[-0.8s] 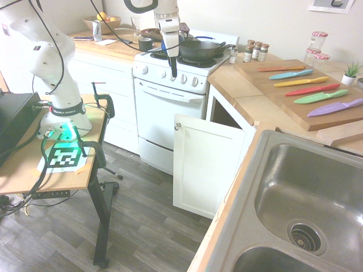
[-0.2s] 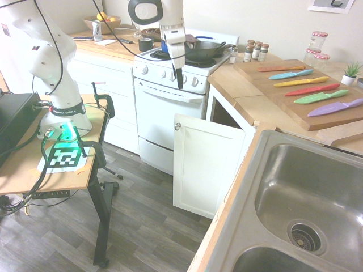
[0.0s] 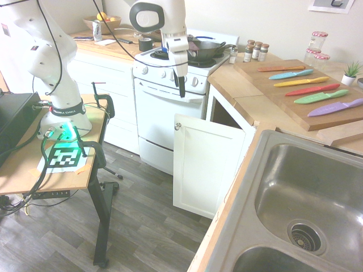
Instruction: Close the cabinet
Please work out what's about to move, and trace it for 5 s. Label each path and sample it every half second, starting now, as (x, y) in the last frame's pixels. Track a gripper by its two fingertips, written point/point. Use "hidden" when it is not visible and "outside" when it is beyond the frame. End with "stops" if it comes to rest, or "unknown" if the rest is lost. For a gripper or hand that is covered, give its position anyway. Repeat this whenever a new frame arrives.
white cabinet door: (205, 168) (205, 168) (205, 168) (205, 168) (205, 168) (205, 168) (205, 168) (206, 166) (208, 164) (214, 160) (221, 158)
gripper: (182, 94)/(179, 86) (187, 118)/(181, 110) (197, 133)/(189, 124) (201, 134)/(192, 126) (201, 135)/(192, 127) (199, 132)/(195, 128) (196, 129)/(196, 129) (195, 127)/(195, 127) (198, 122)/(198, 122) (202, 115)/(202, 115) (209, 105)/(209, 105)

